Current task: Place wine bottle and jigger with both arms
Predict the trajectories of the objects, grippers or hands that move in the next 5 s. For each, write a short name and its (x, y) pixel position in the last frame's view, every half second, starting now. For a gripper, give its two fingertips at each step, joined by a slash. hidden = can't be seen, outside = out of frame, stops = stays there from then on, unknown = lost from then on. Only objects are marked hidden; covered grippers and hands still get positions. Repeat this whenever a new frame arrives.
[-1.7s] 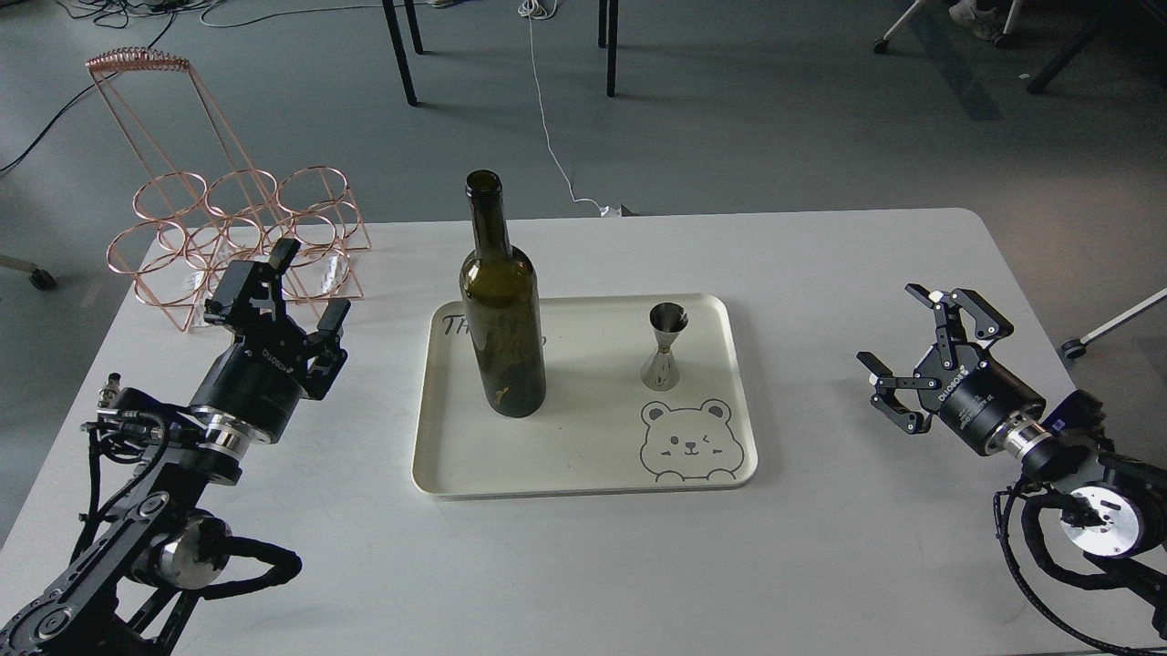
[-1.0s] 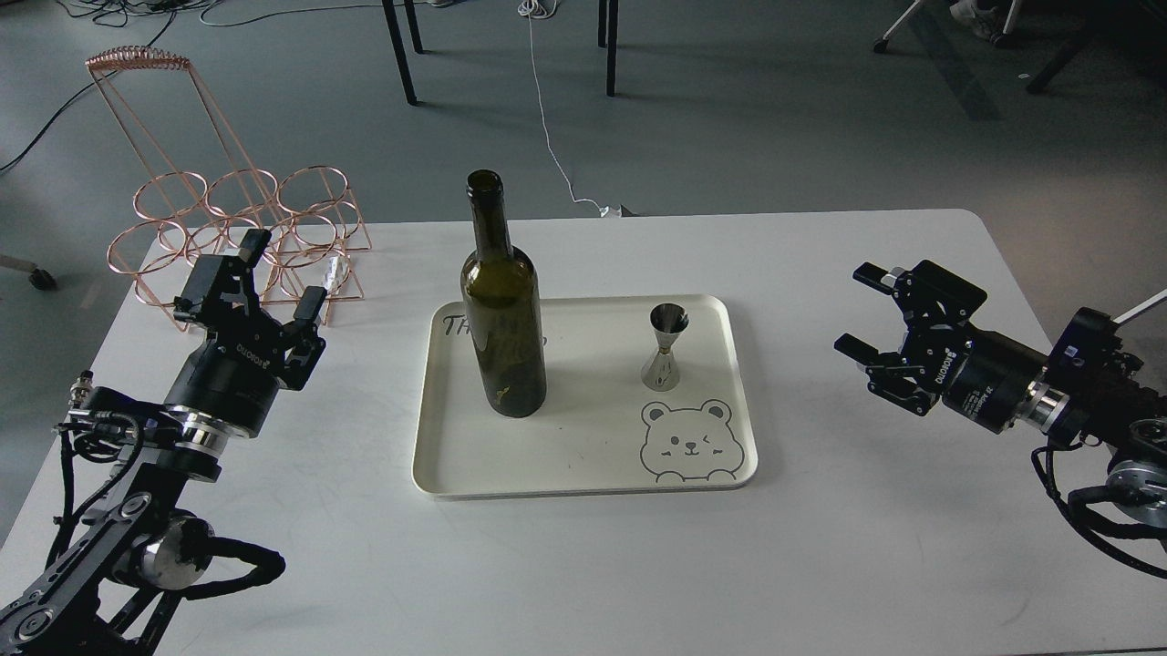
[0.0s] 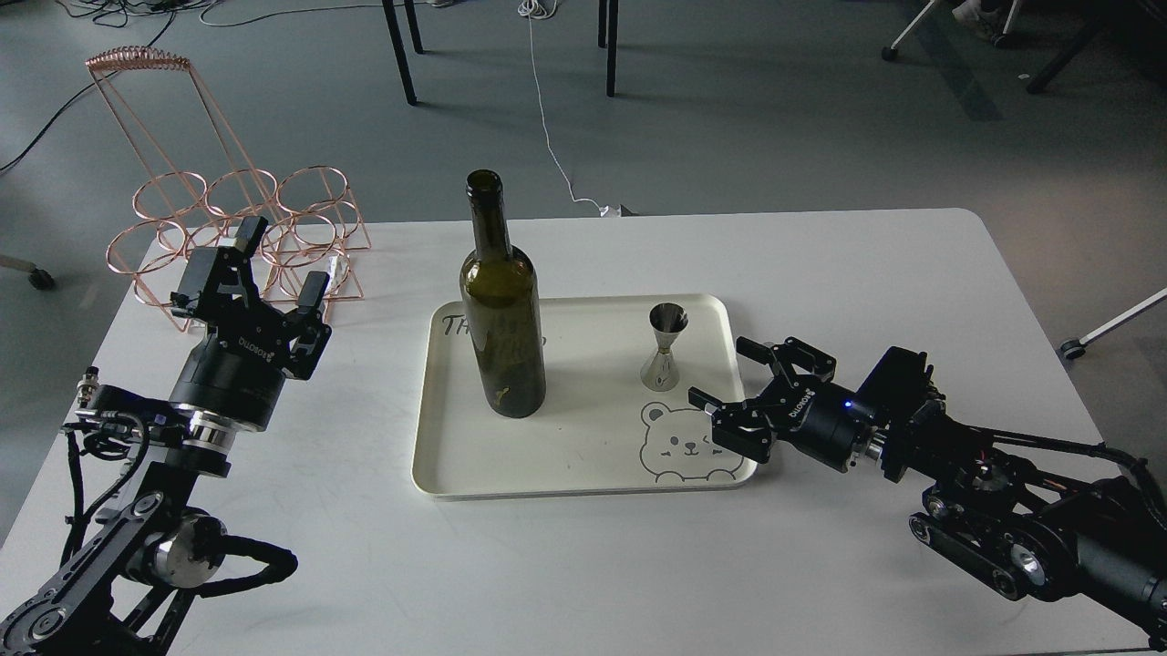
steel jigger: (664, 346) (663, 347) (662, 348) (669, 328) (784, 279) (878, 298) (891, 325) stops
robot's left gripper: (256, 220)/(317, 270) (256, 219)/(317, 269) (254, 215)/(316, 265) (254, 210)/(316, 261) (254, 207)/(318, 257) (256, 205)/(320, 256) (255, 202)/(319, 253) (255, 201)/(319, 252) (255, 200)/(319, 251) (249, 196)/(311, 248) (314, 199)/(320, 232)
robot's right gripper: (693, 393)/(736, 348) (648, 378)/(689, 338) (642, 352)/(656, 339) (647, 339)/(658, 330) (783, 232)/(796, 226) (862, 300)/(877, 296) (874, 317)/(895, 312) (863, 326)/(915, 314) (905, 369)/(962, 350) (894, 286)/(931, 298) (825, 211)/(794, 278)

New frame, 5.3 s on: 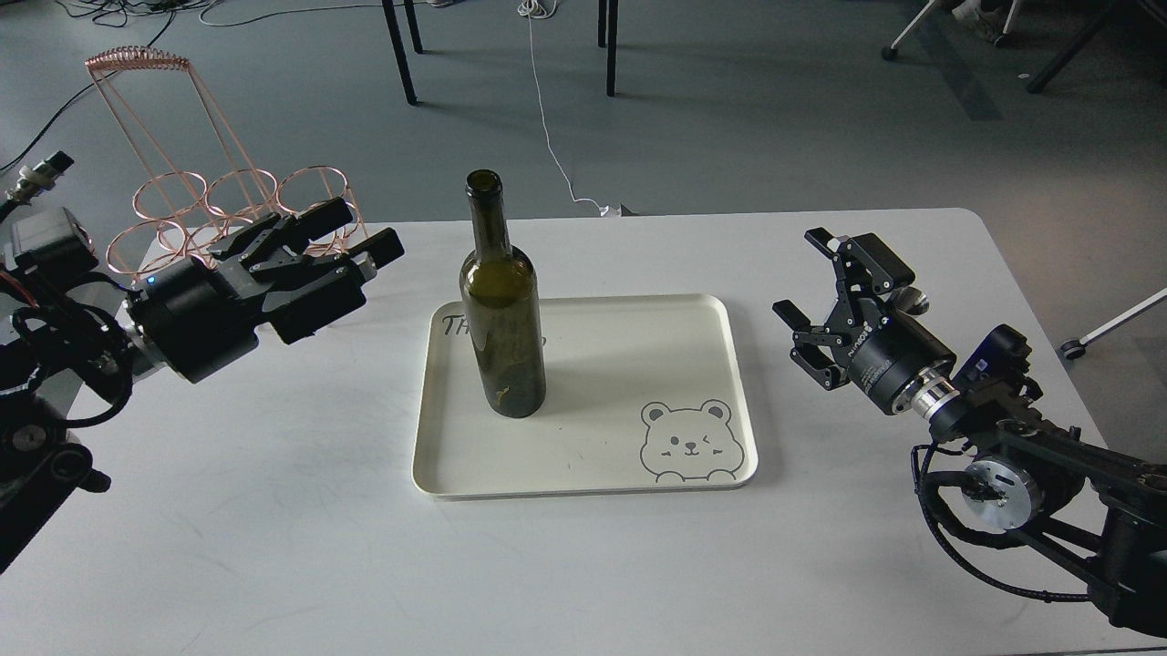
dark green wine bottle: (503, 304) (503, 304) (503, 304) (503, 304) (510, 303) (395, 178) (286, 105) (253, 115) (252, 120) (252, 133) (259, 149)
robot's left gripper: (396, 237)/(349, 207) (506, 258)/(458, 193) (525, 243)/(477, 184) (539, 225)/(514, 196) (535, 203)/(525, 192) outside outside outside outside outside (235, 3)/outside
robot's right gripper: (813, 232)/(781, 298) (818, 242)/(785, 307) (822, 249)/(789, 314) (821, 249)/(789, 314) (821, 249)/(789, 314) (822, 249)/(790, 314) (819, 251)/(787, 316) (820, 253)/(787, 318) stops

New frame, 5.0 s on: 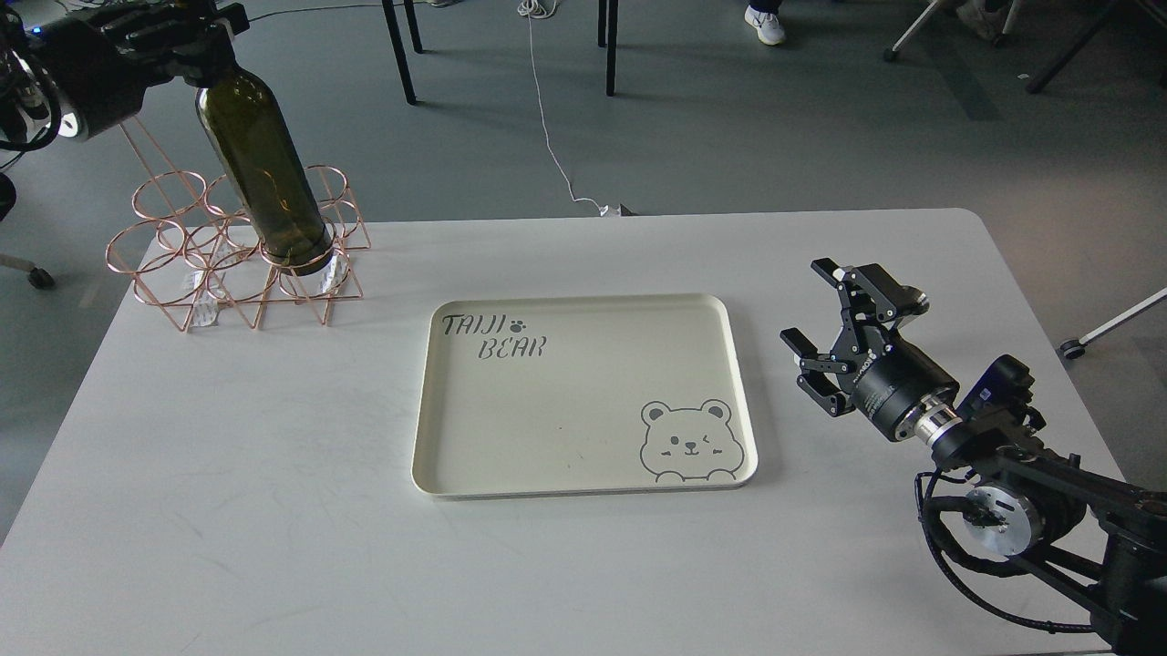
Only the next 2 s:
dark green wine bottle: (259, 149) (275, 178) (284, 198) (284, 210) (283, 213)
robot's left gripper: (235, 4)/outside (262, 53)/(244, 48) (270, 85)/(236, 76) (277, 76)/(209, 62) outside

